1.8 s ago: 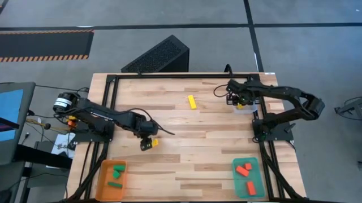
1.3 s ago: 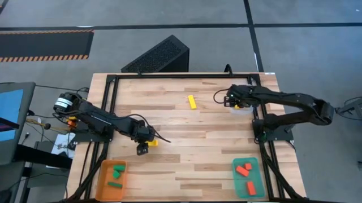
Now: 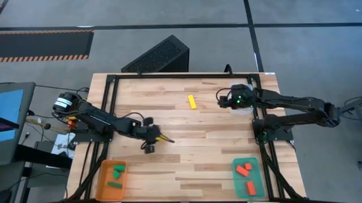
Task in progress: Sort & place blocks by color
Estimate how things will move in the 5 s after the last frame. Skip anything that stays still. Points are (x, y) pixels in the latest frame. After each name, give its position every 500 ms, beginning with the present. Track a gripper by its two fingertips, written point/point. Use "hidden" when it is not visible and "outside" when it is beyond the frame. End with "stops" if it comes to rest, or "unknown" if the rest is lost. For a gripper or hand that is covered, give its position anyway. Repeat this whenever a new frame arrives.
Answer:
short yellow block: (162, 139) (177, 127) (192, 116) hidden hidden hidden hidden hidden hidden (243, 106) hidden
robot's left gripper: (157, 136)/(157, 140) (181, 118)/(181, 122) (191, 114)/(191, 118) (190, 111)/(191, 115) (194, 111)/(194, 115) (192, 111)/(193, 115) (189, 106)/(190, 113) (188, 97)/(191, 103) (192, 94)/(196, 100) (185, 89)/(193, 92) (189, 98)/(196, 102)
robot's right gripper: (217, 103)/(224, 104) (199, 113)/(202, 114) (194, 113)/(197, 113) (196, 111)/(200, 112) (189, 111)/(193, 112) (183, 114)/(186, 114) (195, 106)/(198, 105) (238, 97)/(243, 96) (237, 100)/(246, 98) (230, 103)/(240, 103) (229, 108)/(238, 107)

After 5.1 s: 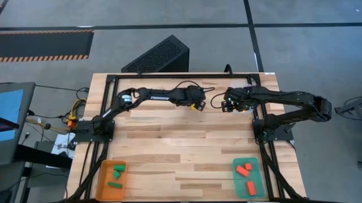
long yellow block: (192, 101) (187, 107) (185, 110) (185, 108) (185, 107) (187, 107) (194, 105) (199, 105) (200, 105) (235, 103) (239, 101)
robot's left gripper: (189, 99)/(196, 103) (182, 102)/(189, 107) (187, 103)/(187, 112) (186, 102)/(182, 110) (185, 106)/(181, 113) (182, 110)/(182, 112) (196, 104)/(195, 108) (202, 104)/(201, 108) (203, 103)/(203, 108) (196, 88)/(198, 97) (196, 80)/(200, 89)
robot's right gripper: (228, 108)/(238, 108) (228, 110)/(237, 109) (227, 110)/(236, 108) (226, 113)/(235, 111) (226, 114)/(235, 112) (221, 112)/(230, 112) (202, 104)/(208, 105) (200, 105)/(206, 106) (203, 103)/(204, 103) (224, 95)/(226, 95) (250, 90)/(252, 90)

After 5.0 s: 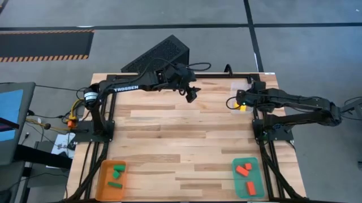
robot's left gripper: (196, 80)/(200, 89) (191, 76)/(196, 84) (174, 72)/(180, 80) (157, 90)/(159, 97) (148, 99)/(148, 100) (146, 104)/(146, 104) (146, 104)/(146, 104) (145, 102)/(145, 102) (142, 112)/(142, 112) (142, 120)/(142, 120) (140, 125)/(140, 125)
robot's right gripper: (250, 90)/(252, 90) (245, 101)/(250, 101) (232, 95)/(240, 94) (212, 114)/(212, 113) (223, 114)/(223, 114) (229, 122)/(229, 122) (231, 122)/(231, 122) (227, 120)/(227, 120) (227, 125)/(227, 125) stops

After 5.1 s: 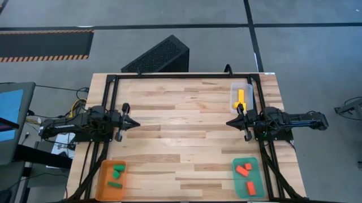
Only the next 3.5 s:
robot's left gripper: (140, 126)/(140, 126) (141, 119)/(141, 119) stops

